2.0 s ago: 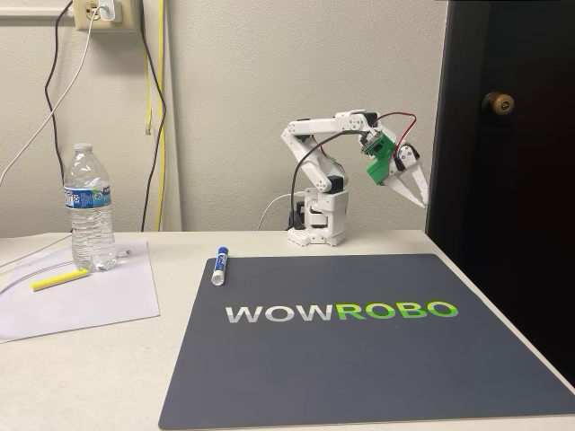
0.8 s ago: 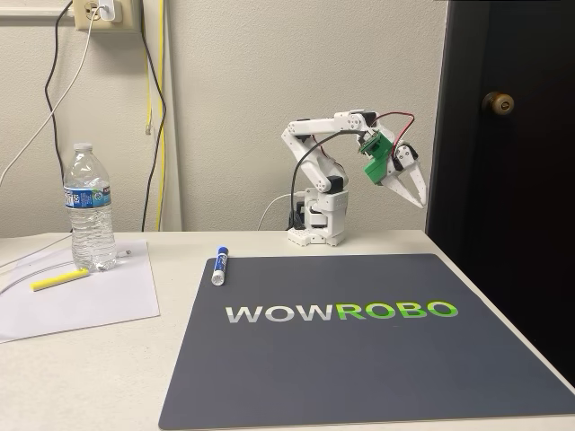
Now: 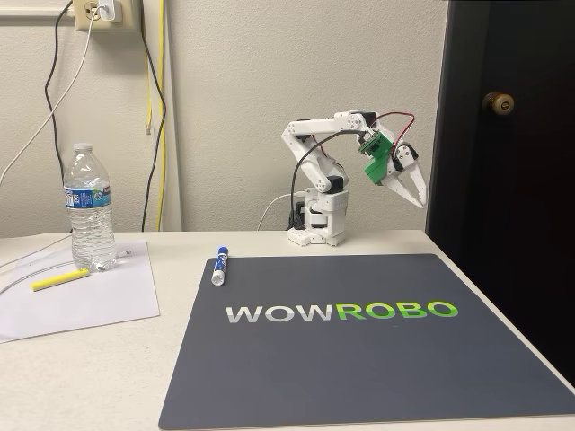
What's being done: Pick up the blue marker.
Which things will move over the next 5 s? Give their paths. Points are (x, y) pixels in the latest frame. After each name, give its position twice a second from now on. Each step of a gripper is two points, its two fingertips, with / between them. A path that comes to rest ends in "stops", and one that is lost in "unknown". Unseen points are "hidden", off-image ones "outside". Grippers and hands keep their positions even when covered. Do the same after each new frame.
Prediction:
white robot gripper: (422, 208)/(425, 204) (420, 208)/(423, 205) (409, 206)/(412, 202) (386, 202)/(389, 198) (348, 197)/(350, 193) (303, 191)/(304, 188) (257, 197)/(259, 195) (224, 195)/(225, 195) (213, 201)/(216, 201) (213, 214)/(217, 214) (215, 232)/(227, 234)

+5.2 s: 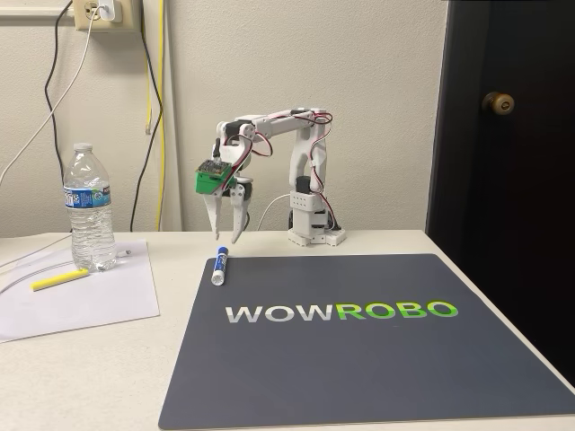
gray WOWROBO mat: (352, 342) (352, 342) (352, 342) (352, 342) (352, 342) (352, 342) (349, 342) (346, 342) (338, 342) stops
white robot gripper: (217, 240)/(234, 242) (207, 247)/(232, 250) (207, 253)/(233, 253) (206, 261)/(244, 259) (202, 269)/(256, 261) (200, 274)/(263, 260) (202, 273)/(253, 268) (205, 273)/(243, 275) (204, 273)/(231, 277) (203, 273)/(222, 276) (204, 272)/(218, 275)

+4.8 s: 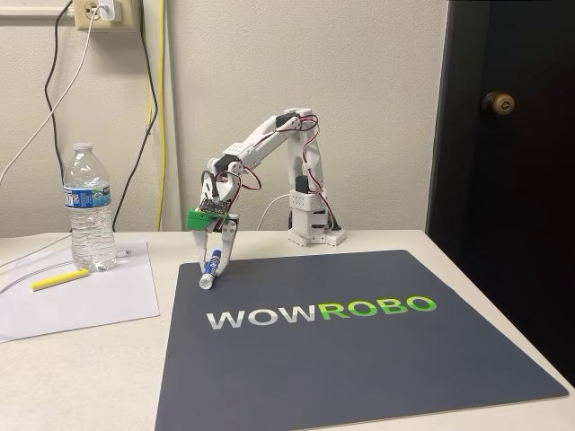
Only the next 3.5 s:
blue marker: (211, 269) (213, 268) (226, 250) (257, 224) (288, 198) (314, 171) (339, 145) (355, 128)
white robot gripper: (203, 273)/(217, 276) (206, 271)/(220, 274) (218, 248)/(231, 251) (249, 218)/(261, 221) (279, 189)/(290, 192) (304, 167)/(312, 164) (329, 145)/(334, 135) (344, 131)/(347, 119)

